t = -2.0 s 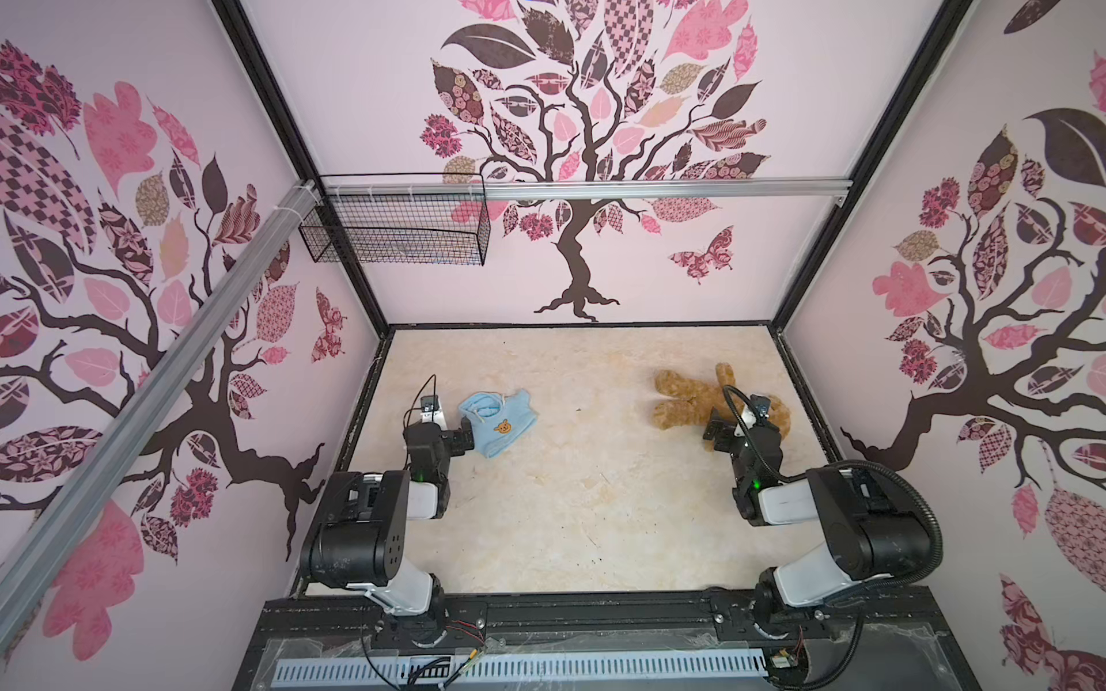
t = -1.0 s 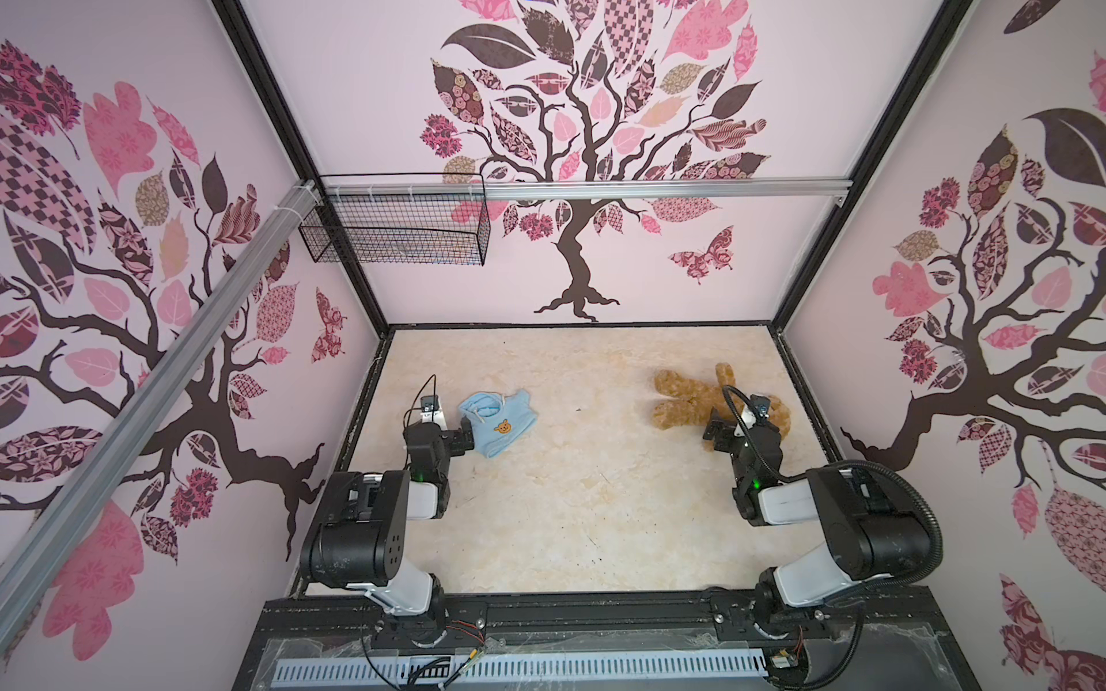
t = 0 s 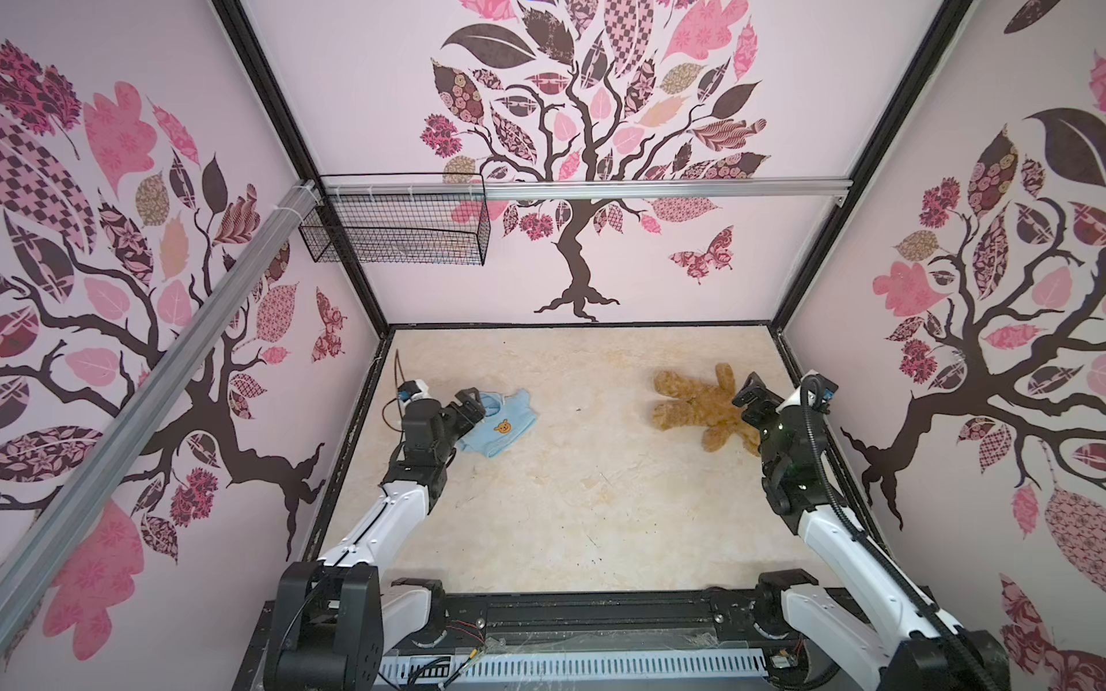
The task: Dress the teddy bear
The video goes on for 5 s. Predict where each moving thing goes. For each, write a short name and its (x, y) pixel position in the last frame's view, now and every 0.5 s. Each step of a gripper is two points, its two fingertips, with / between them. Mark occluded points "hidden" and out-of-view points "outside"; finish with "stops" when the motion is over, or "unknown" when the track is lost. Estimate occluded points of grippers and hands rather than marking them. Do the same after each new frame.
brown teddy bear: (717, 404) (717, 404) (719, 396) (666, 410) (644, 429) (658, 435) (669, 434) (668, 428) (661, 420) (658, 420) (660, 430)
robot's left gripper: (449, 413)/(477, 390) (540, 422)/(570, 410) (546, 428)/(577, 418) (536, 429)/(569, 418) (548, 429)/(581, 422) (611, 466)/(633, 465) (632, 488)/(657, 492) (585, 469)/(613, 472) (545, 452)/(574, 448) (535, 450)/(566, 446) (531, 449)/(563, 446)
robot's right gripper: (752, 374)/(791, 398) (709, 406)/(741, 429) (702, 398)/(723, 417) (678, 411)/(680, 412) (638, 452)/(646, 452) (664, 429)/(690, 435) (661, 435)/(693, 448) (648, 431)/(661, 436) (644, 446)/(650, 444) (646, 437)/(651, 433) (649, 450)/(653, 448)

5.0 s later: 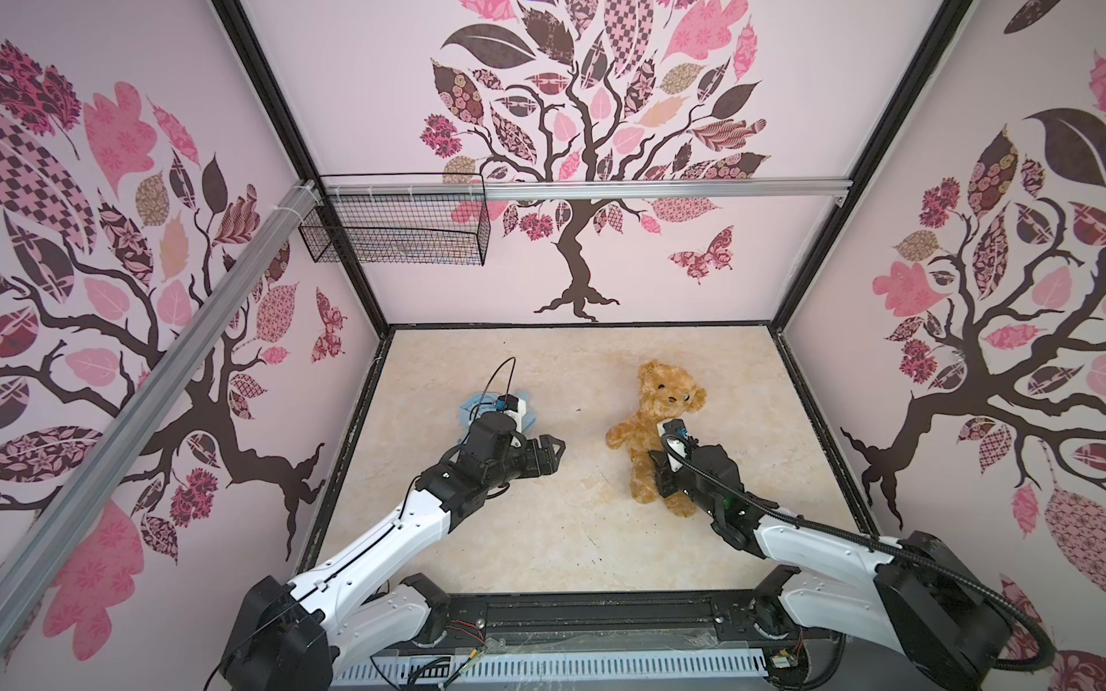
light blue toy hoodie: (496, 422) (496, 422) (496, 422) (496, 422) (496, 422) (502, 431) (522, 458) (532, 470) (541, 468) stops
robot's left gripper: (531, 449)/(563, 446) (521, 449)/(555, 443) (480, 436)/(515, 426) (490, 431)/(521, 436) (503, 419)/(528, 425) (516, 424)/(517, 424) (532, 445)/(533, 445) (543, 460)/(544, 460) (546, 469)/(557, 469) stops
robot's right gripper: (648, 451)/(653, 449) (635, 459)/(659, 452) (625, 436)/(654, 424) (611, 446)/(633, 431) (610, 453)/(630, 438) (607, 454)/(627, 441) (557, 474)/(576, 458) (551, 463)/(554, 461) (564, 451)/(564, 451) stops

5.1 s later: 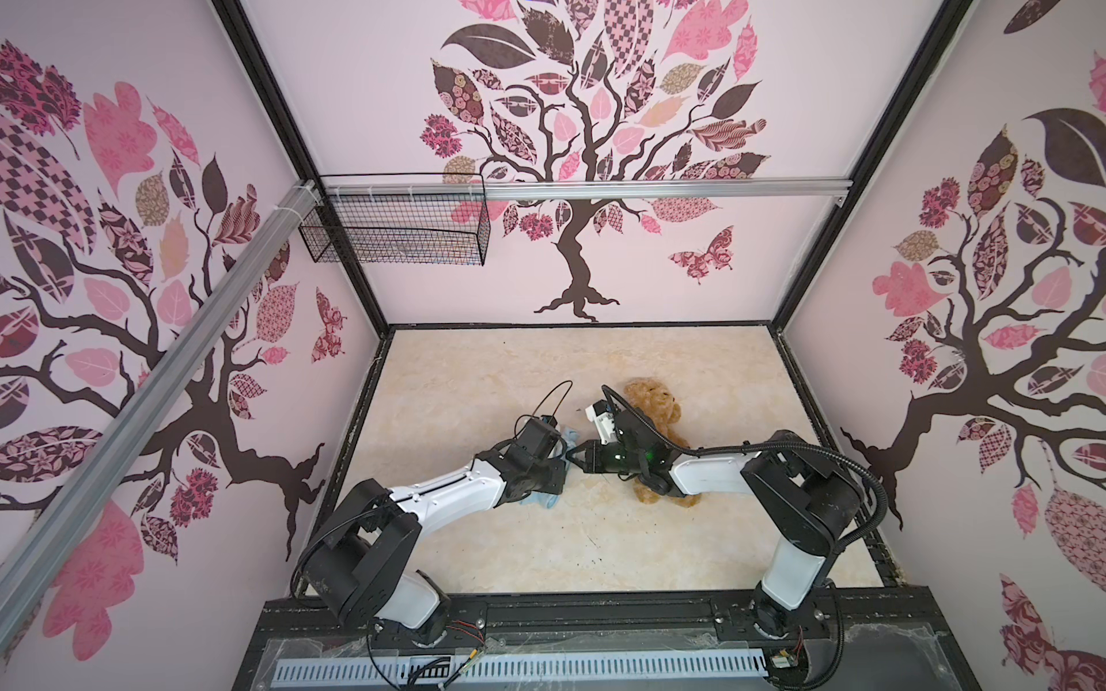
brown teddy bear: (653, 439) (653, 439) (653, 439) (653, 439) (653, 439) (653, 437) (655, 456) (650, 511) (627, 534) (616, 511) (618, 513)
robot's left gripper: (551, 473)/(563, 475) (554, 471)/(555, 471) (546, 465)/(547, 465) (548, 456)/(549, 455) (553, 460)/(554, 460) (553, 461)/(554, 461) (551, 452)/(552, 452) (543, 451)/(544, 451) (549, 455)/(550, 456) (551, 461)/(551, 461) (555, 467)/(556, 467)
robot's right gripper: (567, 455)/(567, 455) (568, 454)/(569, 454) (572, 460)/(582, 458) (644, 402)/(677, 405) (645, 402)/(680, 412) (635, 395)/(667, 409) (644, 411)/(655, 415) (605, 482)/(611, 478) (570, 508)/(572, 502) (570, 492)/(572, 488) (582, 480)/(585, 477)

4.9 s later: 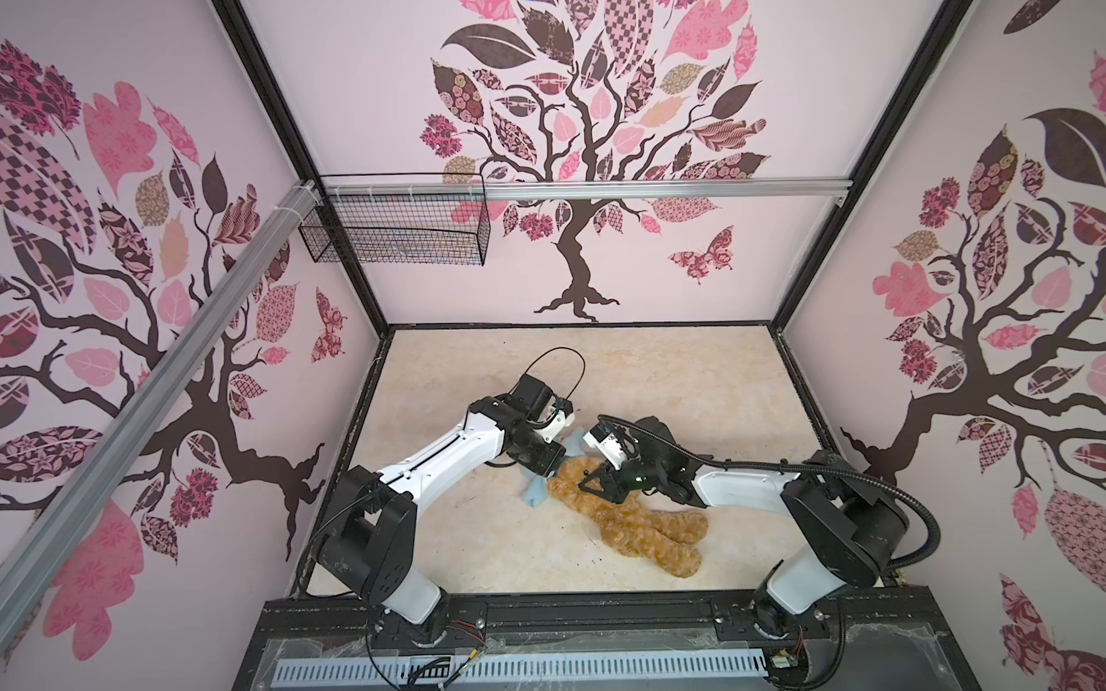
robot's left gripper: (554, 465)/(555, 466) (558, 469)/(559, 469) (561, 476)/(561, 476) (568, 478)/(569, 479) (590, 460)/(591, 460) (585, 454)/(600, 455) (577, 447)/(594, 448) (597, 452)/(606, 452) (566, 420)/(583, 419) (547, 464)/(555, 463) (546, 473)/(557, 473)

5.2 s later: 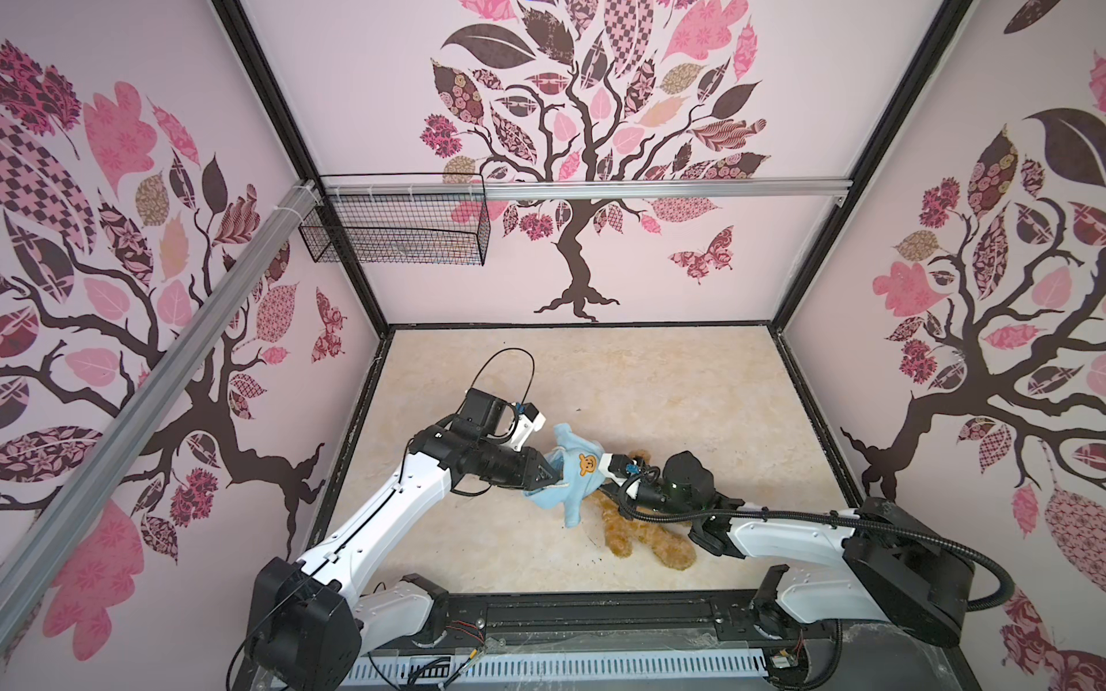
robot's left gripper: (548, 479)/(557, 480) (563, 472)/(575, 471) (561, 467)/(578, 464) (572, 481)/(589, 478) (579, 482)/(590, 477) (581, 480)/(587, 478) (584, 472)/(587, 471) (580, 467)/(583, 467) (579, 473)/(581, 475) stops
robot's right gripper: (584, 480)/(587, 472) (584, 478)/(587, 470) (584, 478)/(586, 470) (582, 488)/(584, 480) (581, 487)/(583, 479) (581, 489)/(585, 474) (590, 497)/(605, 461) (605, 482)/(620, 455) (604, 447)/(607, 444) (588, 456)/(590, 455) (602, 444)/(603, 444)

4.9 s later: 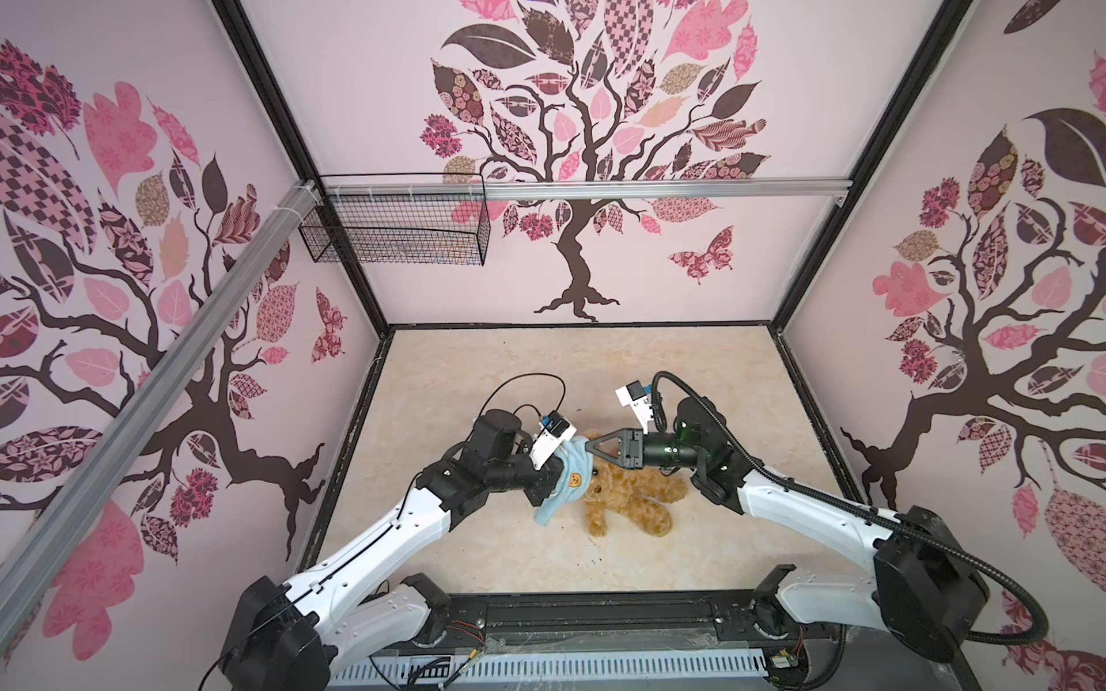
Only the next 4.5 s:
brown teddy bear: (610, 485) (603, 484) (598, 479) (599, 462) stops
light blue toy hoodie: (562, 475) (573, 468) (567, 458) (552, 452) (556, 460) (558, 458) (567, 461) stops
robot's left gripper: (574, 470)/(576, 472) (566, 469)/(568, 471) (554, 459)/(556, 459) (551, 452)/(552, 451) (556, 457)/(558, 456) (557, 454)/(559, 453) (559, 458)/(560, 457) stops
robot's right gripper: (587, 445)/(587, 445) (619, 455)/(619, 455) (607, 450)/(608, 451) (587, 493)/(590, 488) (563, 497)/(566, 491) (561, 486)/(562, 485) (595, 488)/(596, 487) (608, 486)/(609, 486) (611, 485)/(612, 485) (615, 475)/(622, 468)

